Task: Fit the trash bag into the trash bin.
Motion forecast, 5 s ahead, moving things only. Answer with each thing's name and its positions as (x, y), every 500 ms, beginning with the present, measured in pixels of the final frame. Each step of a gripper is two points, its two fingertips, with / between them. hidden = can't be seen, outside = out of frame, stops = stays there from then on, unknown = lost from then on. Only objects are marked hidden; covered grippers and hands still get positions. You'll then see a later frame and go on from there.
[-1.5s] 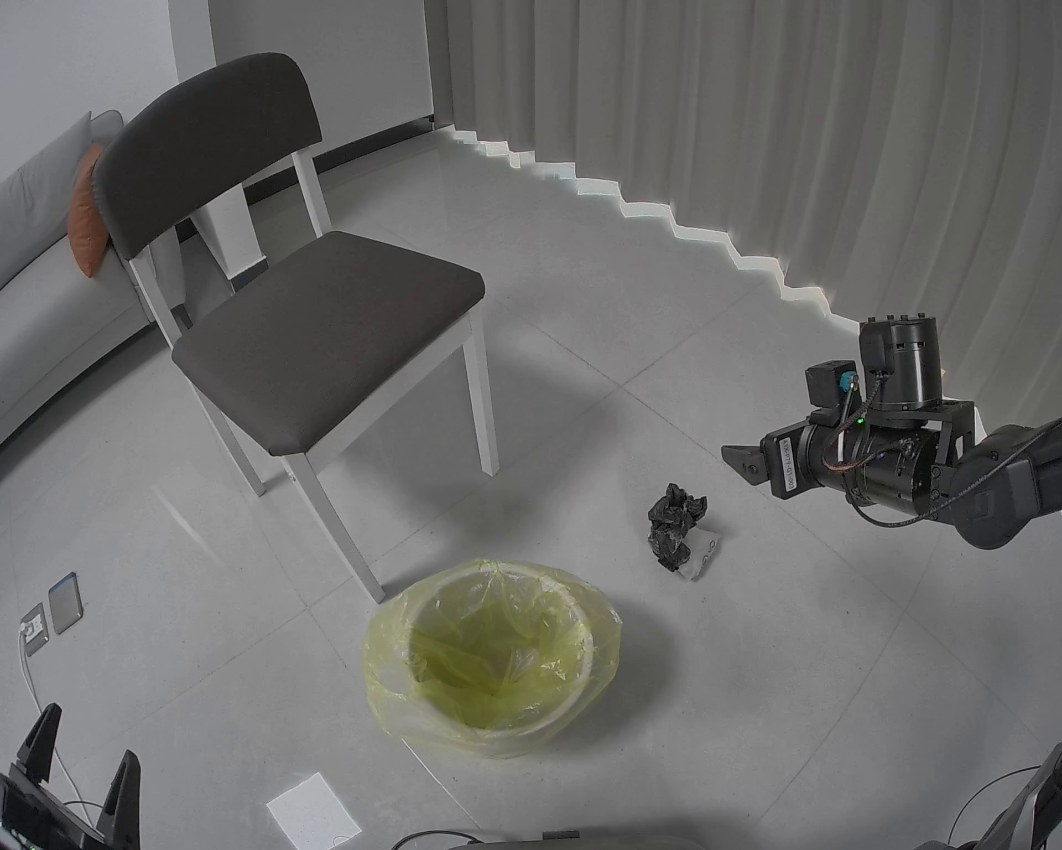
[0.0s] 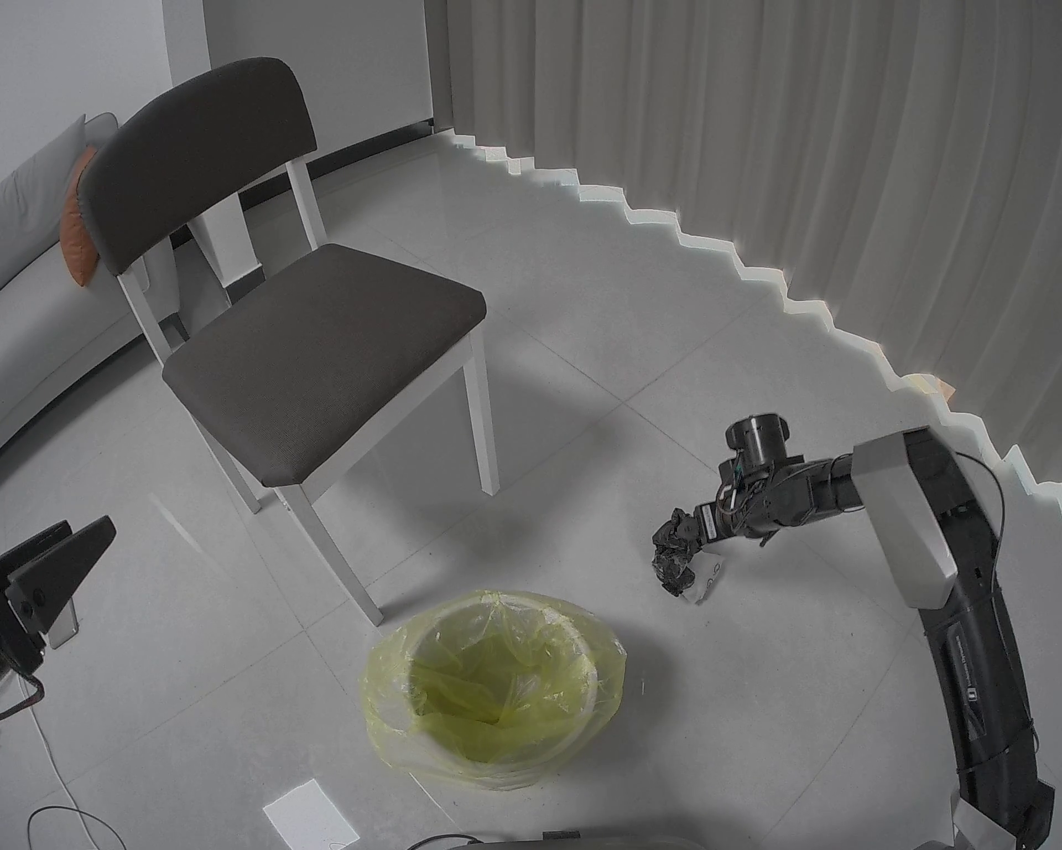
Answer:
crumpled black and white trash bag: (685, 556) (688, 558) (690, 559) (724, 571) (725, 573) (725, 573) (725, 573) (725, 573) (723, 562) (717, 535) (711, 508)
robot's left gripper: (73, 531)/(116, 535) (85, 540)/(132, 544) (79, 535)/(127, 551) (80, 535)/(128, 550) (80, 542)/(127, 559) (79, 548)/(126, 566) (81, 552)/(129, 572) (81, 551)/(130, 571) (81, 551)/(129, 571) (82, 552)/(130, 573) (86, 555)/(134, 578)
robot's right gripper: (684, 534)/(742, 519) (681, 537)/(736, 525) (686, 503)/(742, 492) (695, 494)/(750, 484) (714, 502)/(768, 494) (713, 521)/(766, 512) (715, 543)/(767, 534) (710, 552)/(762, 542) (732, 546)/(735, 545) (737, 523)/(740, 522) (738, 482)/(741, 481)

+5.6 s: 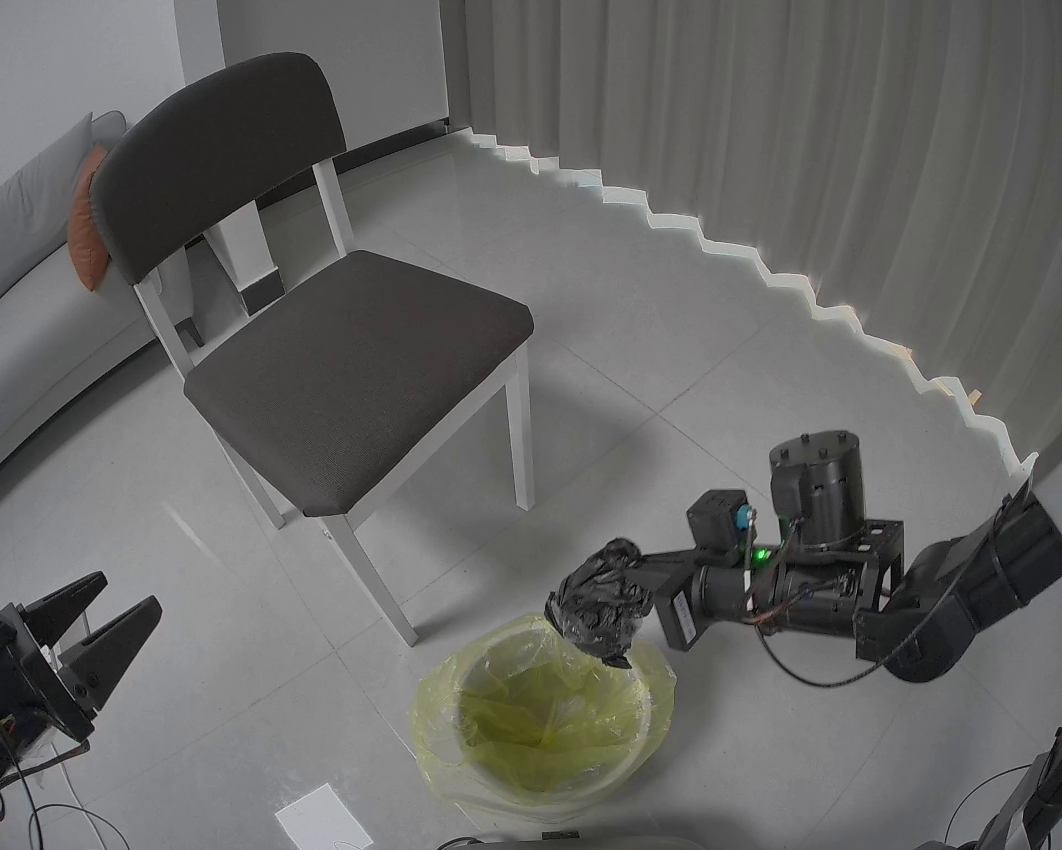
crumpled black and white trash bag: (599, 603) (571, 692) (568, 725) (558, 732) stops
robot's left gripper: (106, 581)/(159, 613) (108, 590)/(161, 622) (111, 596)/(161, 627) (112, 600)/(161, 633) (108, 608)/(158, 643) (107, 609)/(157, 646) (109, 612)/(159, 649) (115, 623)/(166, 660) (125, 631)/(177, 670) (131, 627)/(184, 664) (132, 624)/(186, 659)
robot's right gripper: (628, 568)/(633, 565) (581, 663)/(584, 659) (571, 702)/(574, 698) (557, 711)/(560, 708) (554, 710)/(557, 707) (547, 725)/(576, 692) (535, 740)/(588, 680) (560, 711)/(617, 654) (624, 672)/(681, 623) (654, 655)/(707, 608) (652, 652)/(702, 604)

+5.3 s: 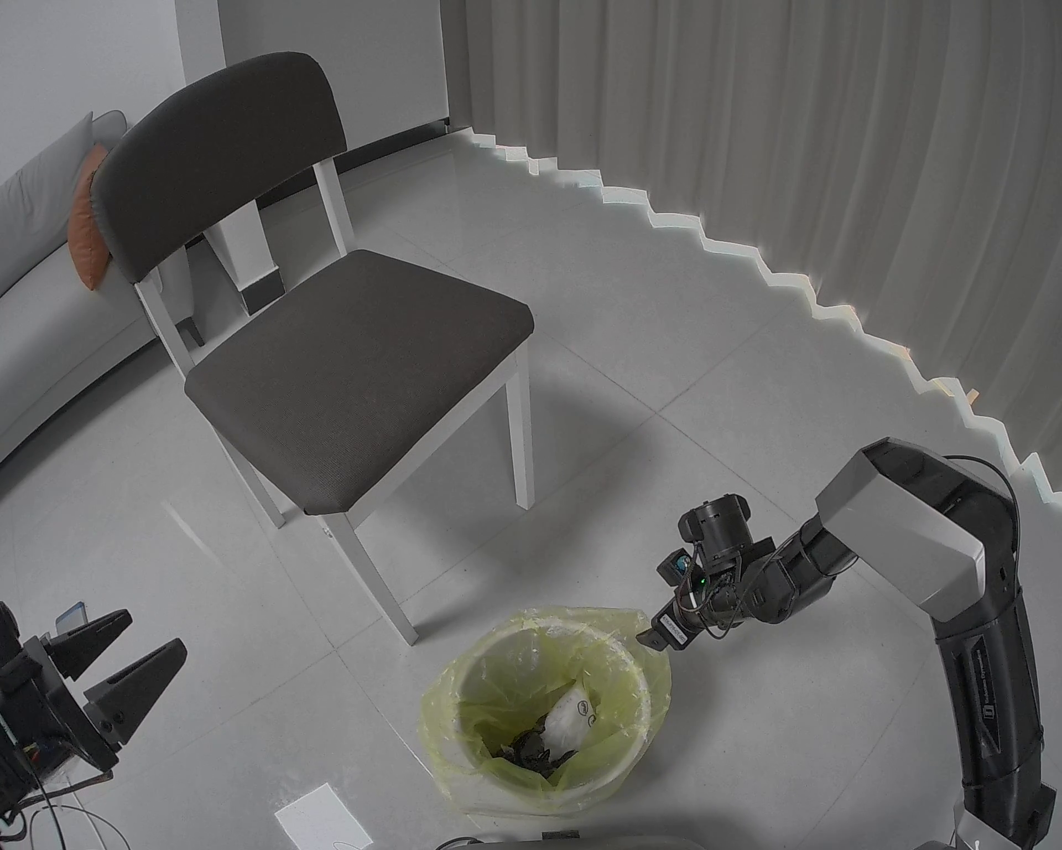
robot's left gripper: (131, 620)/(185, 655) (132, 614)/(186, 648) (129, 610)/(182, 644) (129, 617)/(182, 652) (118, 623)/(170, 665) (91, 624)/(139, 681) (85, 649)/(134, 722) (89, 679)/(143, 763) (88, 700)/(146, 779) (81, 714)/(157, 767) (72, 715)/(149, 759)
robot's right gripper: (642, 636)/(690, 589) (640, 641)/(685, 592) (636, 643)/(679, 593) (680, 627)/(727, 572) (732, 565)/(791, 506) (848, 520)/(915, 456) (966, 579)/(1027, 522) (1013, 670)/outside (998, 733)/(1044, 670) (1006, 709)/outside (1004, 710)/(1061, 669)

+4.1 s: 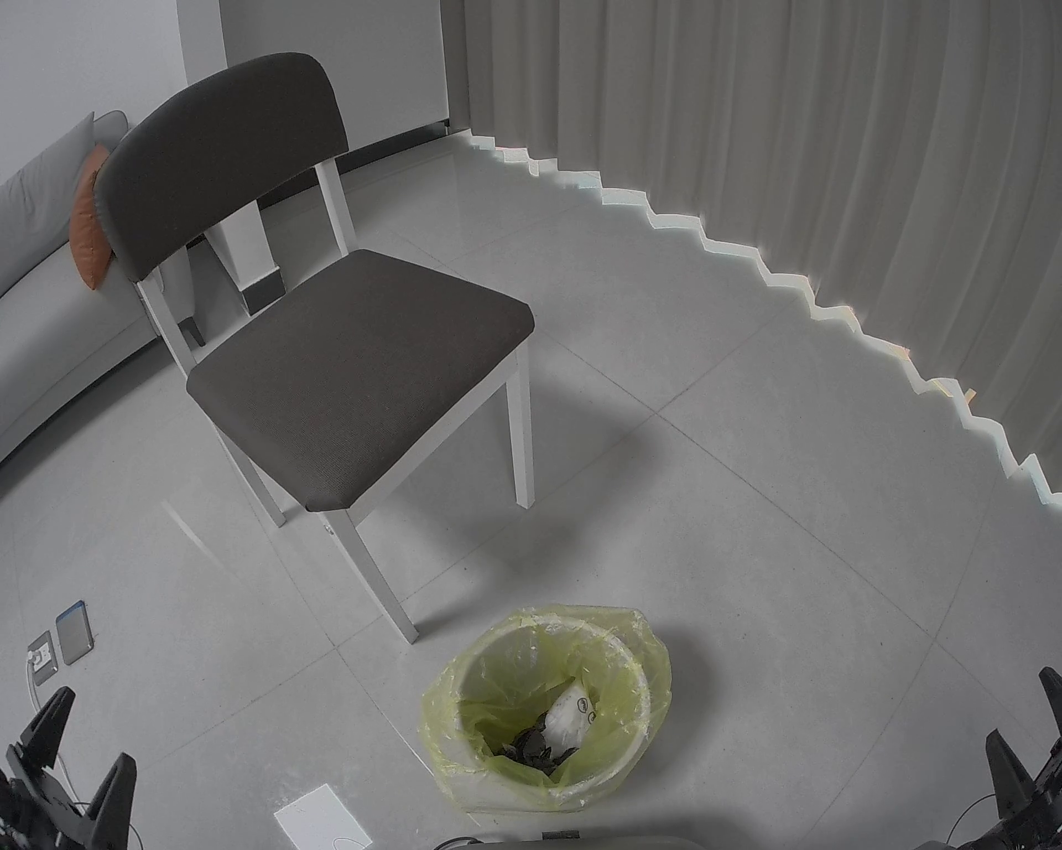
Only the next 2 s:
robot's right gripper: (996, 729)/(1043, 672) (1005, 710)/outside (1008, 705)/outside (1019, 695)/outside (1024, 690)/outside

